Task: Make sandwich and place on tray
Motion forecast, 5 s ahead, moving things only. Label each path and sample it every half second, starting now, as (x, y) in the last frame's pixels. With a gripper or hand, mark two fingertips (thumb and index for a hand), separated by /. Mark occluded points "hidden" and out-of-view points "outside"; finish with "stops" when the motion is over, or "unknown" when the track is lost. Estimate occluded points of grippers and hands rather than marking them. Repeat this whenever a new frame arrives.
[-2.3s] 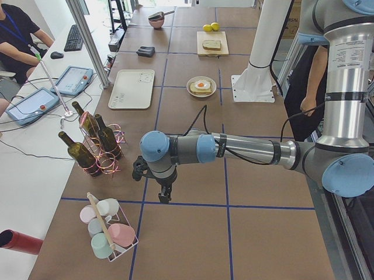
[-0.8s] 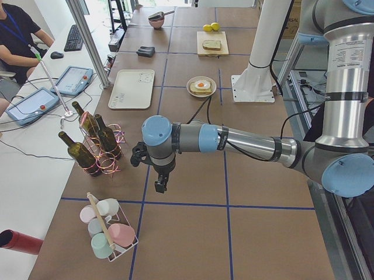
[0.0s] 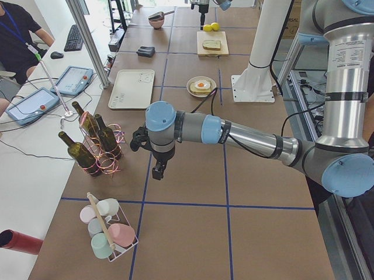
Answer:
plain bread slice: (212, 44) (212, 44) (212, 44) (212, 44) (212, 44) (212, 44) (212, 44) (212, 44) (212, 43) (211, 45) (208, 56)
robot's right gripper: (203, 31)/(203, 28) (209, 41)/(210, 38) (213, 43)/(213, 39) (214, 44)/(214, 41) (214, 44)/(215, 42) (215, 44)/(215, 43) (215, 43)/(215, 43) (215, 43)/(215, 42) (215, 41)/(215, 41) (213, 41)/(213, 41) (207, 48)/(207, 48)

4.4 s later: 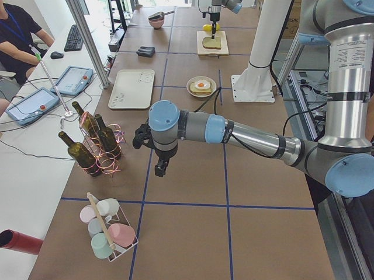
plain bread slice: (212, 43) (209, 54) (206, 65) (204, 74) (203, 80) (202, 84) hidden hidden hidden (202, 85) (202, 85)
standing person's left-side hand: outside outside outside outside outside outside outside (323, 102)/(318, 111) (335, 104)/(327, 108) outside outside
robot's left gripper: (163, 173)/(171, 153) (163, 173)/(171, 153) (162, 172)/(171, 152) (162, 158)/(172, 140) (166, 144)/(175, 127) (176, 127)/(183, 111) (181, 115)/(185, 100) (191, 103)/(191, 89) (198, 101)/(197, 90) (205, 100)/(204, 93) (208, 99)/(207, 94)
robot's right gripper: (214, 41)/(214, 41) (209, 46)/(209, 46) (205, 59)/(205, 59) (208, 74)/(208, 74) (205, 79)/(205, 79) (203, 81)/(203, 81) (203, 81)/(203, 80) (199, 69)/(201, 67) (194, 57)/(196, 54) (192, 53)/(195, 51) (192, 52)/(195, 49)

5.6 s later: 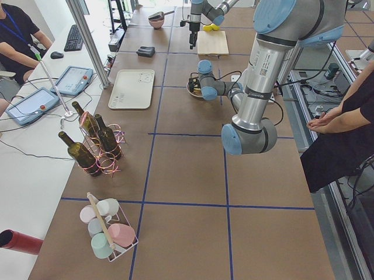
plain bread slice: (202, 85) (201, 84) (201, 83) (194, 78) (179, 76) (152, 77) (138, 78) (135, 81) (132, 83) stops
round white plate: (201, 87) (201, 86) (201, 85) (194, 81) (179, 79) (152, 80) (137, 81) (134, 83) (131, 86) stops
bread slice with fried egg: (201, 87) (201, 86) (201, 85) (194, 81) (179, 79) (152, 80) (138, 81) (135, 83) (132, 86) stops
standing person's left-side hand: (316, 120)/(308, 123) (309, 112)/(303, 118) (304, 105)/(299, 114) (303, 103)/(298, 111) (302, 101)/(298, 110) stops
standing person's right-side hand: (316, 124)/(308, 127) (311, 117)/(303, 121) (306, 111)/(299, 115) (305, 109)/(298, 113) (305, 107)/(298, 111) stops
robot's left gripper: (207, 99)/(207, 95) (206, 99)/(206, 96) (205, 95)/(205, 94) (202, 89)/(202, 88) (184, 88)/(183, 87) (158, 87)/(158, 86) (143, 92)/(142, 91) (139, 96)/(138, 96) (138, 96)/(138, 95) (140, 97)/(138, 93) (140, 96)/(139, 92)
robot's right gripper: (193, 51)/(195, 49) (193, 51)/(195, 49) (193, 51)/(195, 48) (194, 49)/(197, 47) (196, 47)/(198, 45) (196, 46)/(199, 44) (196, 46)/(199, 44) (196, 46)/(199, 44) (196, 46)/(199, 44) (196, 46)/(199, 44) (194, 42)/(197, 41)

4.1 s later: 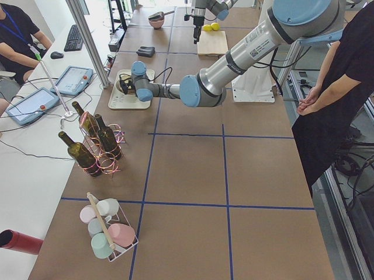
standing person's left-side hand: (301, 101)/(297, 109) (300, 101)/(297, 109) (300, 100)/(296, 109) (307, 110)/(304, 118) (314, 121)/(313, 128) outside outside outside outside outside outside
standing person's right-side hand: (304, 107)/(297, 111) (303, 107)/(296, 111) (302, 107)/(295, 111) (311, 116)/(303, 120) (321, 126)/(312, 131) outside outside outside outside outside outside
robot's left gripper: (139, 96)/(138, 95) (140, 97)/(138, 93) (142, 96)/(140, 92) (150, 102)/(150, 97) (152, 120)/(156, 110) (154, 154)/(162, 140) (166, 184)/(175, 166) (168, 193)/(176, 172) (169, 194)/(177, 174) (166, 193)/(175, 173) (170, 196)/(178, 177)
robot's right gripper: (196, 46)/(199, 44) (196, 46)/(199, 44) (193, 39)/(196, 38) (189, 26)/(191, 24) (192, 19)/(193, 16) (196, 9)/(195, 5) (199, 7)/(198, 2) stops

